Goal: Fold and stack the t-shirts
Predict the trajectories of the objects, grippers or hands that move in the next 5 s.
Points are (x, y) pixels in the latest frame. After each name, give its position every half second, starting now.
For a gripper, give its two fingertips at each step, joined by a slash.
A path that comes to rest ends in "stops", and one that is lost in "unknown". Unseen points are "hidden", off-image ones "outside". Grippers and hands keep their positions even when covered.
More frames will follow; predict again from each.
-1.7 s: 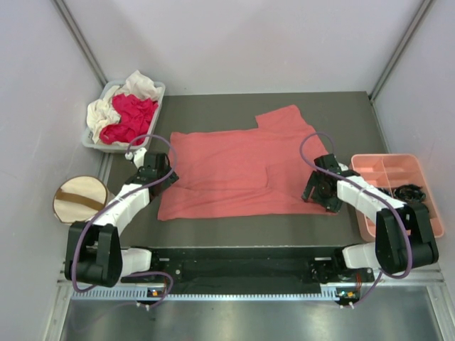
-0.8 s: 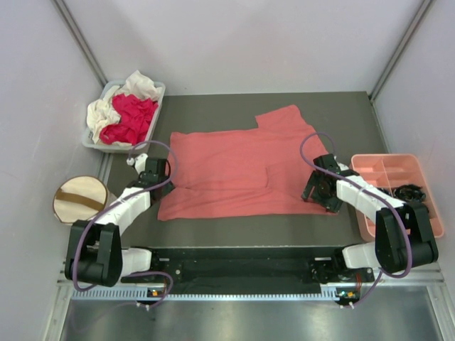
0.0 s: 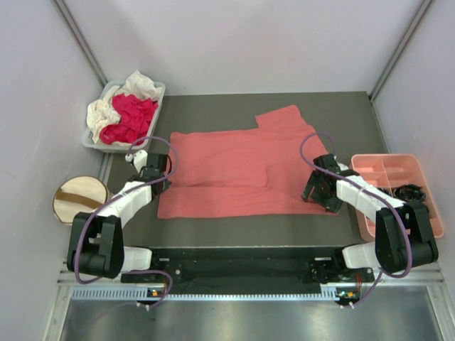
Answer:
robot's left gripper: (160, 187)/(160, 187) (155, 189)/(157, 188) (147, 187)/(149, 185) (141, 186)/(154, 173) (142, 180)/(160, 164) (142, 182)/(161, 166) (143, 186)/(161, 170) (142, 187)/(160, 171) stops
robot's right gripper: (308, 200)/(327, 209) (308, 200)/(327, 209) (308, 200)/(328, 209) (305, 164)/(327, 173) (288, 113)/(309, 116) (288, 105)/(307, 107) (284, 107)/(301, 109) (286, 102)/(300, 104) (288, 102)/(302, 105) (286, 105)/(299, 110) (291, 104)/(300, 110)

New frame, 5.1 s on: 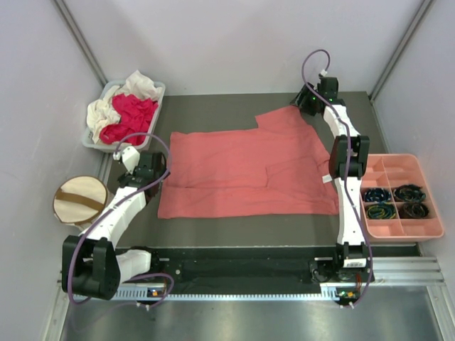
robot's left gripper: (139, 189)/(158, 173) (139, 190)/(158, 174) (139, 192)/(158, 176) (144, 186)/(162, 171) (159, 154)/(177, 142) (164, 139)/(182, 129) (168, 139)/(181, 132) stops
robot's right gripper: (290, 104)/(299, 110) (287, 105)/(294, 110) stops

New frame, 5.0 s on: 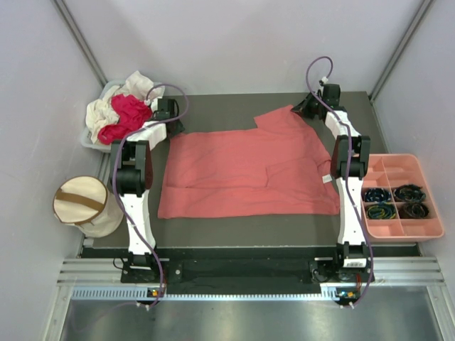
robot's left gripper: (169, 137)/(178, 131) (169, 136)/(178, 131) (166, 137)/(176, 132) (166, 135)/(174, 131) (167, 133)/(167, 133) (167, 136)/(183, 130) (167, 136)/(173, 134) (166, 136)/(166, 136) (156, 135)/(172, 128) (160, 138)/(176, 132) (161, 140)/(177, 135)

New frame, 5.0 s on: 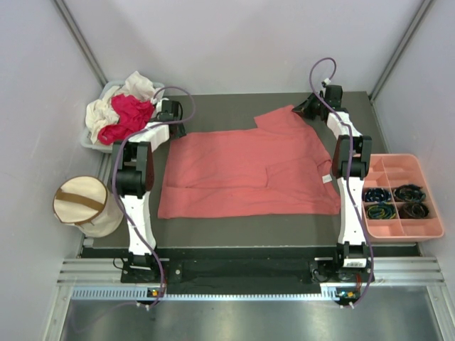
robot's left gripper: (161, 140)/(177, 135) (152, 123)/(170, 117) (164, 129)/(181, 126) (166, 134)/(183, 131) (167, 137)/(183, 135) (168, 137)/(180, 135) (170, 136)/(177, 135) (174, 135)/(174, 135) (174, 135)/(174, 135) (174, 136)/(174, 136) (170, 145)/(170, 145)
robot's right gripper: (292, 111)/(292, 111) (293, 111)/(293, 111) (293, 111)/(293, 111) (293, 111)/(293, 111) (293, 111)/(293, 111) (293, 111)/(293, 111) (293, 111)/(293, 111) (293, 111)/(293, 111) (294, 112)/(294, 112) (300, 97)/(300, 97) (308, 111)/(308, 111)

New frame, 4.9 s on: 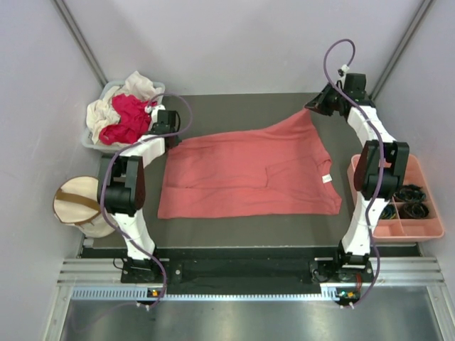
coral red t-shirt: (252, 173) (252, 178) (252, 183) (251, 187) stops
robot's left gripper: (171, 143)/(171, 143) (169, 148)/(169, 148) (169, 160)/(169, 160) (166, 165)/(166, 165) (163, 177)/(163, 177) (164, 186)/(164, 186) (158, 189)/(164, 185) (147, 190)/(162, 177) (157, 173)/(173, 162) (181, 169)/(195, 162) (181, 183)/(196, 176)
robot's right gripper: (306, 106)/(306, 106) (318, 121)/(318, 121) (328, 138)/(328, 138) (326, 164)/(326, 164) (326, 172)/(326, 172) (324, 180)/(324, 180) (323, 186)/(323, 186) (324, 188)/(324, 188) (320, 183)/(332, 193) stops

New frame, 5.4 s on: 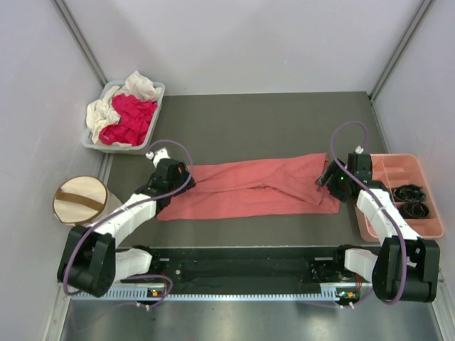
robot's left gripper: (178, 187)/(193, 180) (172, 201)/(188, 193) (167, 179)/(183, 170) (161, 172)/(176, 163) (158, 176)/(173, 167) (157, 176)/(172, 167) (159, 179)/(169, 173) (160, 176)/(170, 170) (164, 171)/(164, 171) (163, 163)/(163, 163) (156, 161)/(156, 161)
robot's right gripper: (318, 182)/(331, 192) (316, 182)/(329, 192) (320, 159)/(332, 169) (319, 153)/(328, 160) (321, 153)/(327, 157) (324, 158)/(324, 158) (324, 158)/(324, 158) (324, 158)/(324, 158) (324, 158)/(324, 158) (325, 152)/(325, 152) (326, 148)/(326, 148)

